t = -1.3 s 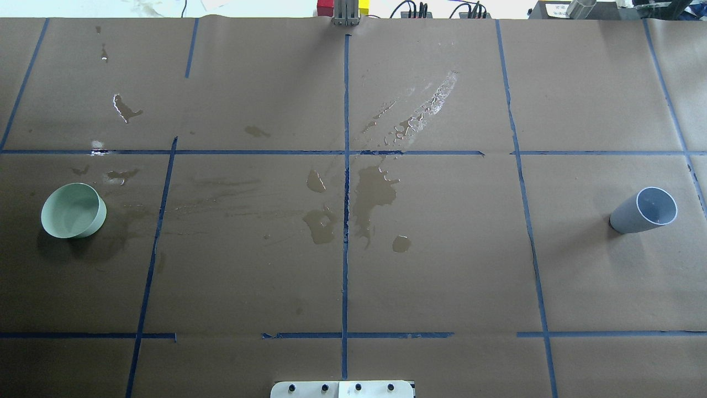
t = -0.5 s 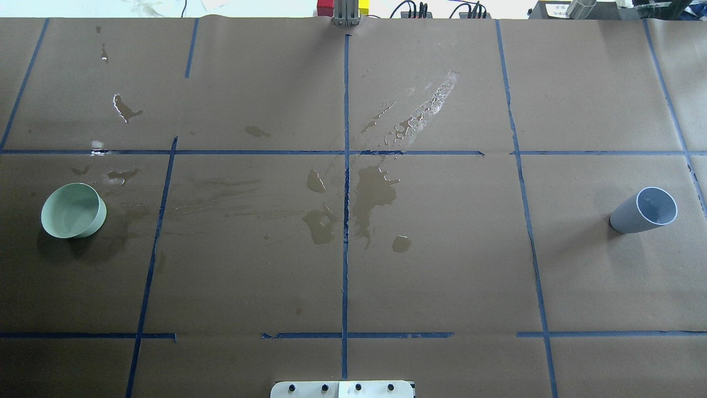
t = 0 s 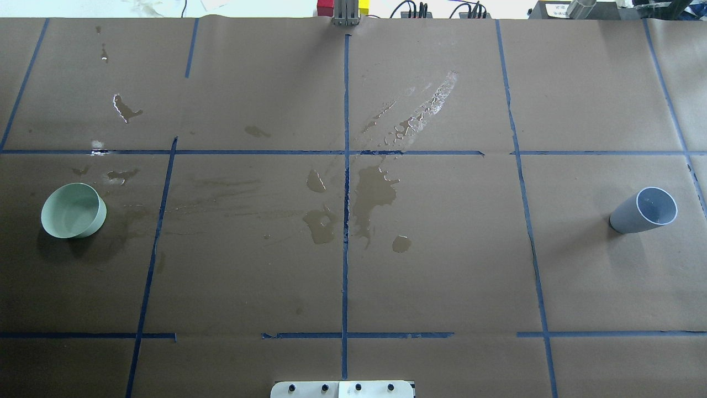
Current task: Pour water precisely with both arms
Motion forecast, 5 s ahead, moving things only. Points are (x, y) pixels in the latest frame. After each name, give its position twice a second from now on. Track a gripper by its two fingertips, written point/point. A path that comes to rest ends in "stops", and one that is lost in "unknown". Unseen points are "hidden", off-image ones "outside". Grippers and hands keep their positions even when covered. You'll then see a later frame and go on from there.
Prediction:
pale green bowl: (74, 211) (74, 211) (74, 211) (74, 211) (74, 211) (94, 201) (124, 187) (236, 172) (331, 203) (342, 208) (349, 211)
robot's left gripper: outside outside outside/(4, 187) (17, 208)/(56, 206) (37, 218)/(67, 217) (59, 218)/(63, 218) (107, 194)/(108, 194) (217, 184)/(218, 183) (308, 213)/(310, 213) (324, 220)/(327, 219) (306, 219)/(336, 212)

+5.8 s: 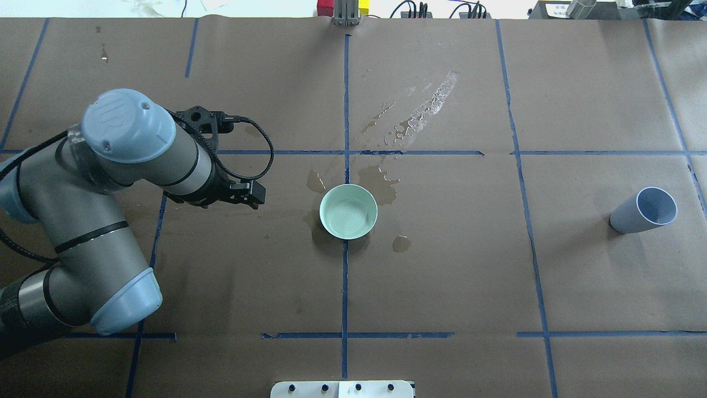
robot's right gripper: outside (695, 189)/outside (645, 219)/(687, 219) (624, 237)/(664, 236) (624, 239)/(664, 238) (627, 222)/(669, 222) (617, 216)/(658, 217) (612, 211)/(652, 212) (608, 207)/(649, 208) stops

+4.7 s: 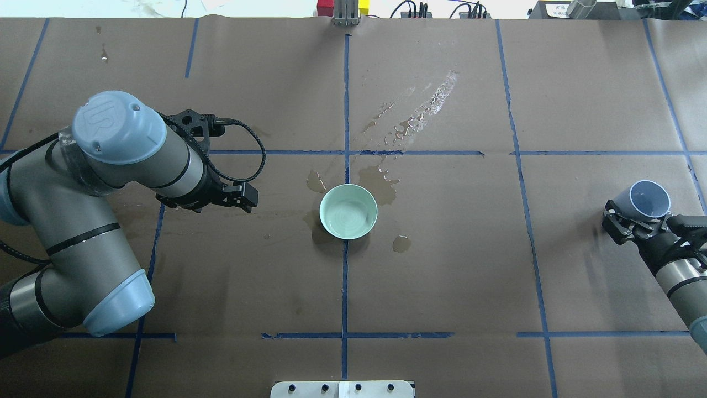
blue-grey cup: (638, 205) (638, 203) (629, 199) (602, 192) (566, 182) (526, 176) (475, 177) (425, 178) (402, 179) stops
robot's right gripper: (608, 204)/(648, 204) (607, 202)/(646, 203) (598, 196)/(632, 197) (582, 190)/(617, 187) (539, 182)/(576, 174) (489, 172)/(528, 161) (434, 176)/(473, 163) (401, 183)/(434, 168) (394, 185)/(423, 167) (386, 185)/(412, 166) (386, 184)/(410, 164)

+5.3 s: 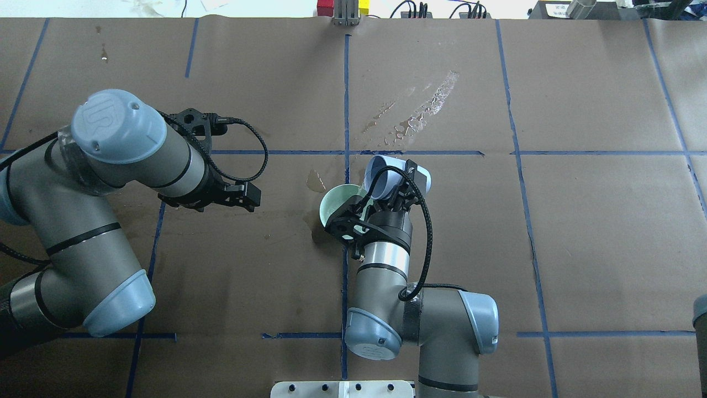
blue-grey cup: (398, 179) (398, 179) (398, 179) (398, 179) (396, 177) (393, 174) (391, 170) (395, 152) (426, 134) (483, 128) (538, 137)
robot's right gripper: (386, 184)/(410, 164) (386, 184)/(410, 164) (386, 184)/(410, 164) (386, 184)/(410, 164) (386, 184)/(410, 164) (384, 184)/(408, 163) (381, 177)/(409, 157) (377, 162)/(416, 146) (406, 142)/(448, 131) (461, 136)/(504, 130) (514, 144)/(557, 140)

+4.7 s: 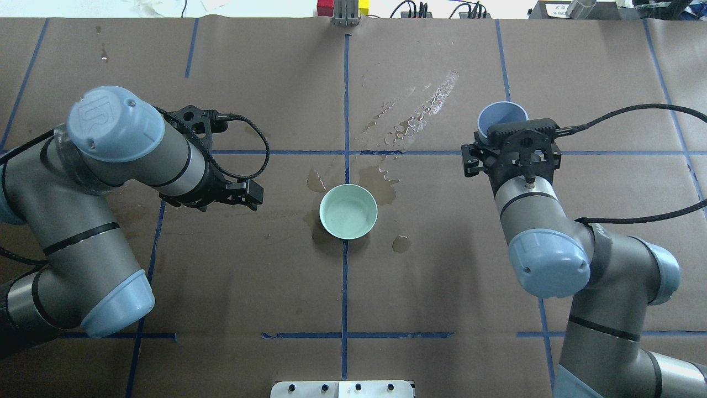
blue-grey cup: (500, 128) (557, 142) (573, 144) (600, 149) (615, 156) (617, 158) (619, 158) (619, 160) stops
robot's right gripper: (477, 137)/(520, 132) (529, 147)/(571, 144) (551, 147)/(589, 146) (576, 149)/(612, 150) (590, 157)/(624, 157) (593, 159)/(628, 160) (594, 160)/(628, 160) (592, 160)/(632, 161) (595, 159)/(635, 161) (600, 166)/(639, 168) (608, 184)/(645, 185)

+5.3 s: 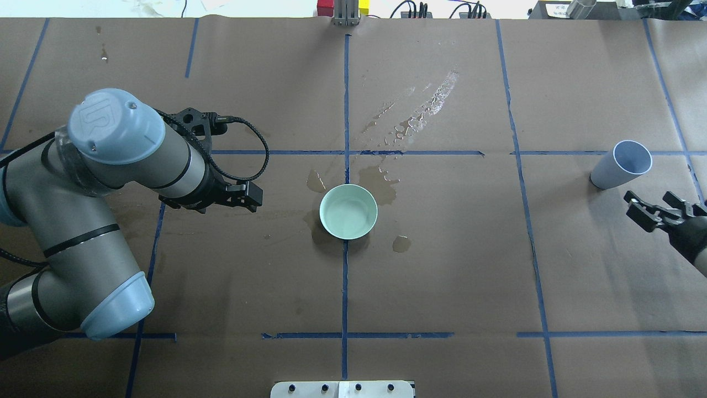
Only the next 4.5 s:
robot's left gripper: (209, 208)/(255, 207) (210, 208)/(256, 206) (212, 210)/(258, 207) (215, 213)/(260, 210) (218, 217)/(264, 214) (222, 216)/(268, 213) (259, 211)/(302, 203) (299, 212)/(338, 199) (308, 221)/(344, 210) (322, 219)/(333, 216)
robot's right gripper: (631, 198)/(667, 198) (648, 211)/(684, 208) (690, 200)/outside outside outside outside outside stops

